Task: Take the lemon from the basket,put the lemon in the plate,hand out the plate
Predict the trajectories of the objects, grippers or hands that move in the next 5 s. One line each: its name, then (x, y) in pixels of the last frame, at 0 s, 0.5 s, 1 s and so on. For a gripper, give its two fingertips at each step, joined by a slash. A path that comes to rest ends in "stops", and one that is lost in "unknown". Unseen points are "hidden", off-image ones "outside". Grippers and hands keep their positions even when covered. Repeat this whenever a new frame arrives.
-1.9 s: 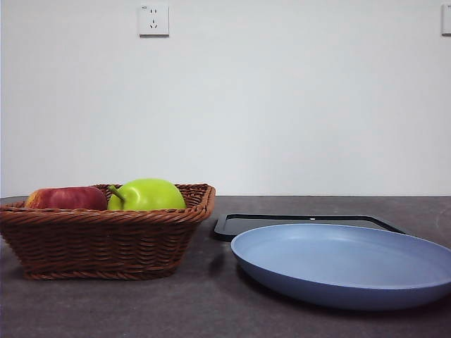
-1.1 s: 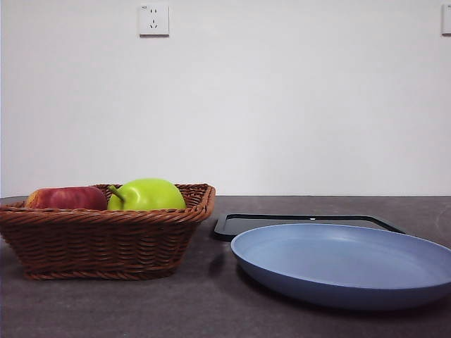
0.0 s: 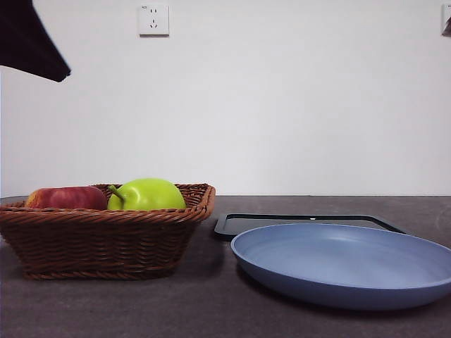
blue plate: (345, 266) (345, 266) (340, 263) (362, 186) (378, 150) (379, 151) (352, 158) (346, 159) (345, 161) (344, 170) (323, 179)
yellow lemon: hidden hidden hidden hidden hidden hidden (178, 31) (288, 91) (336, 125) (356, 141) (322, 168)
left gripper: (61, 80)/(70, 73) (58, 93)/(94, 56) (58, 93)/(94, 56) (75, 120)/(116, 93) (123, 189)/(167, 182) (117, 206)/(155, 201) (156, 46)/(204, 32) (264, 108)/(327, 96) (303, 148)/(379, 133) (250, 76)/(308, 37) outside
right gripper: (443, 33)/(450, 37) (416, 245)/(450, 250) (417, 257)/(436, 267) (443, 169)/(450, 186) outside outside (437, 151)/(450, 169) (428, 153)/(448, 172) (426, 155)/(449, 175) (425, 165)/(441, 180) (384, 174)/(390, 181)

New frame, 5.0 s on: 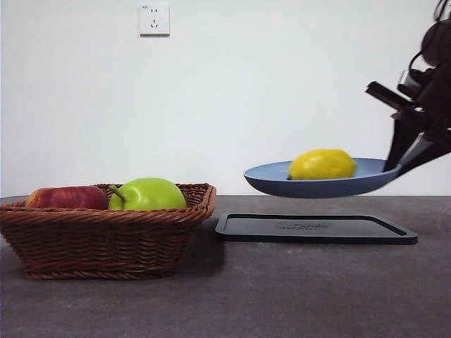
blue plate: (323, 177) (319, 206) (316, 217) stops
yellow lemon: (322, 167) (318, 197) (315, 208) stops
right gripper: (384, 173)/(390, 180) (372, 204)/(385, 211) (369, 171)/(392, 181) (372, 49)/(383, 53) outside (426, 28)/(431, 37) stops

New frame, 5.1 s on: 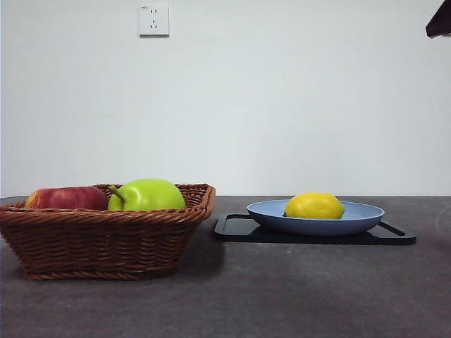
right gripper: (426, 28)/(431, 37) (430, 27)/(435, 36) (435, 26)/(440, 35) outside outside outside outside outside outside outside outside

